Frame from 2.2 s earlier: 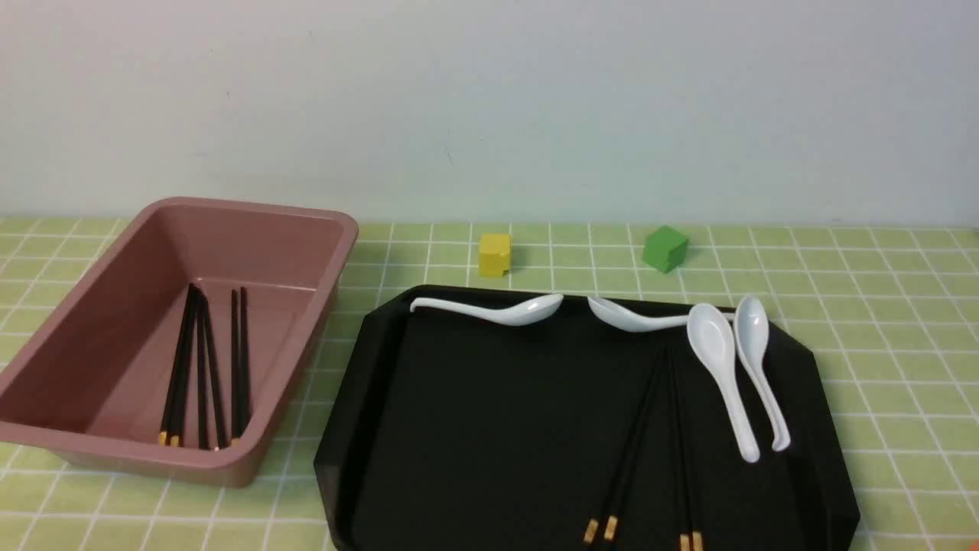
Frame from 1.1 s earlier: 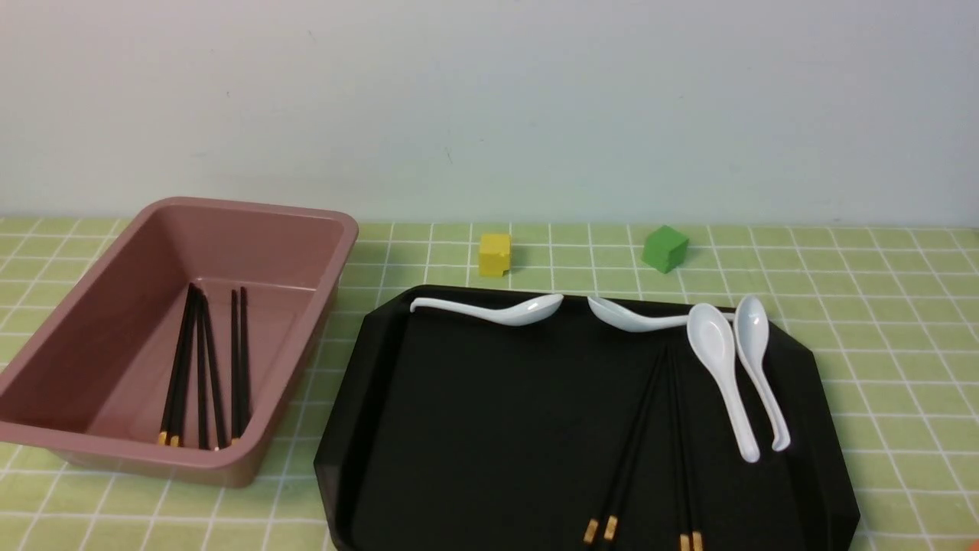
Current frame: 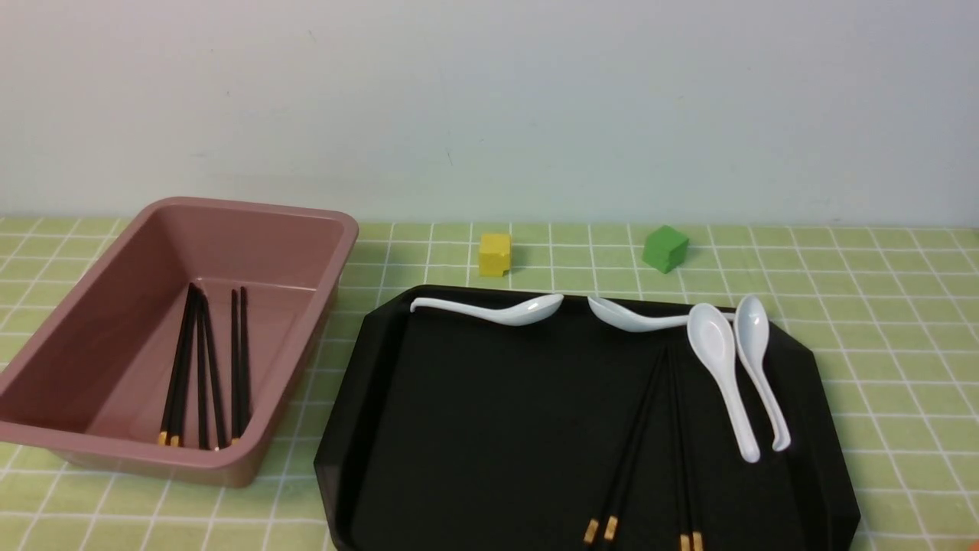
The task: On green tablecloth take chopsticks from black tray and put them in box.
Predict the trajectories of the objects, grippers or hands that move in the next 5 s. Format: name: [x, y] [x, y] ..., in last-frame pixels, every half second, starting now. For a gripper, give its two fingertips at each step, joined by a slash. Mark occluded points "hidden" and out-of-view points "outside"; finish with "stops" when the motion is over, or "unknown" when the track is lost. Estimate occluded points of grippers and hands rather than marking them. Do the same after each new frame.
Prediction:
pair of black chopsticks with gold ends: [632, 444] [632, 444] [632, 444] [632, 444] [632, 444] [633, 445] [629, 423] [426, 223] [227, 214] [183, 306] [208, 364]
robot's right gripper: outside outside outside outside [600, 472]/[647, 476] [588, 500]/[634, 504] [635, 497]/[654, 497] [437, 267]/[456, 267] [198, 265]/[216, 262] [185, 308]/[214, 294] [401, 63]/[402, 62]

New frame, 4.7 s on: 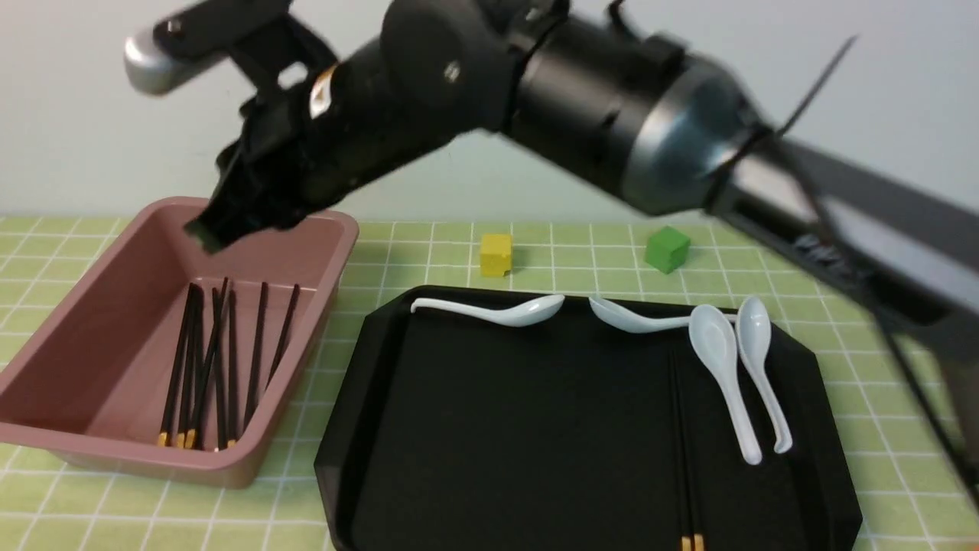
robot's right gripper: [229, 208]/[242, 198] outside outside outside outside outside outside outside outside stops

